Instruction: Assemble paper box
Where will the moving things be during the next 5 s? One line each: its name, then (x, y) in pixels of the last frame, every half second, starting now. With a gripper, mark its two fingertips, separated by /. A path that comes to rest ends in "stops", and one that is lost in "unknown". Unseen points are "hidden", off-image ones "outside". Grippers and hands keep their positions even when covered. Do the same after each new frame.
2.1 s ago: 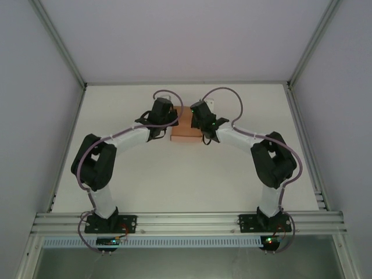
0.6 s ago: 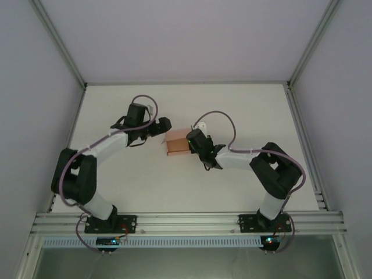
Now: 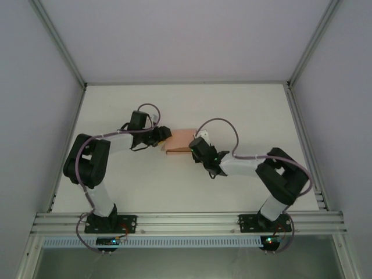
salmon pink paper box: (180, 142) (183, 140) (183, 140) (181, 139) (197, 132) (213, 127) (209, 131) (207, 132) (195, 133) (187, 146) (185, 153)
robot's left gripper: (166, 138)/(172, 134) (167, 137)/(170, 135) (167, 137)/(168, 135) (165, 137)/(168, 135) (164, 124)/(177, 127) (188, 129)/(198, 150) (195, 126)/(202, 142) (195, 129)/(199, 137) (185, 130)/(188, 138) (172, 149)/(173, 157) (176, 148)/(178, 156)
robot's right gripper: (196, 148)/(202, 146) (200, 153)/(218, 149) (190, 127)/(204, 130) (184, 129)/(189, 132) (193, 124)/(198, 126) (222, 119)/(226, 126) (217, 123)/(220, 130) (215, 123)/(220, 133) (218, 110)/(232, 118) (208, 125)/(223, 116) (204, 136)/(216, 127)

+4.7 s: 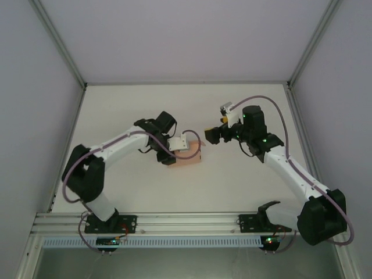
robot's left gripper: (173, 151)/(174, 159) (176, 148)/(178, 156) (176, 147)/(178, 156) (177, 147)/(178, 156) (176, 147)/(178, 156) (176, 145)/(179, 155) (173, 139)/(181, 157) (165, 140)/(171, 146) (168, 143)/(168, 143) (167, 146)/(167, 146) (169, 147)/(169, 147)
robot's right gripper: (205, 129)/(220, 119) (202, 138)/(211, 131) (202, 138)/(207, 134) (202, 137)/(203, 136) (201, 136)/(201, 136) (201, 136)/(201, 136) (201, 137)/(201, 137) (201, 138)/(201, 138) (201, 140)/(201, 140) (200, 145)/(200, 145) (201, 145)/(201, 145)

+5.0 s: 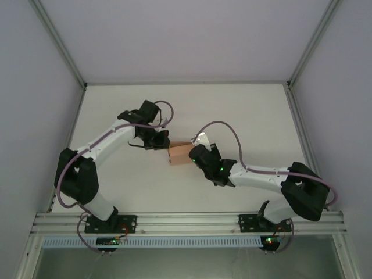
salmon pink paper box: (185, 152) (187, 153) (189, 153) (191, 155) (192, 156) (192, 156) (192, 157) (192, 157) (192, 156) (192, 153) (193, 152)
robot's left gripper: (169, 147)/(169, 147) (169, 149)/(170, 149) (173, 151)/(173, 151) (175, 150)/(175, 150) (175, 151)/(176, 151) (175, 151)/(176, 151) (165, 154)/(178, 159) (157, 144)/(176, 146) (169, 158)/(177, 157) (176, 155)/(177, 155) (177, 152)/(179, 152)
robot's right gripper: (201, 145)/(201, 145) (201, 145)/(201, 145) (204, 144)/(204, 144) (199, 149)/(207, 146) (200, 139)/(217, 134) (203, 142)/(215, 141) (202, 144)/(212, 144) (202, 144)/(211, 144) (203, 146)/(211, 146) (205, 144)/(207, 144) (207, 142)/(209, 141)

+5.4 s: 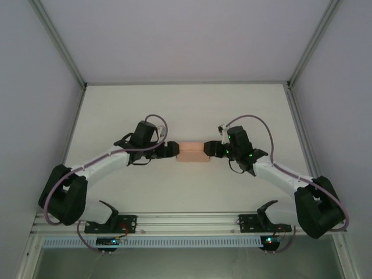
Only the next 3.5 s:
robot's left gripper: (165, 150)/(179, 149) (142, 130)/(162, 130) (127, 137)/(148, 135) (125, 142)/(146, 139) (124, 143)/(145, 141) (124, 145)/(145, 142) (122, 143)/(143, 140) (94, 146)/(114, 140)
robot's right gripper: (204, 145)/(214, 144) (194, 144)/(207, 129) (193, 157)/(196, 137) (193, 150)/(194, 136) (191, 150)/(195, 134) (190, 169)/(193, 150) (193, 159)/(203, 140) (238, 138)/(258, 136)

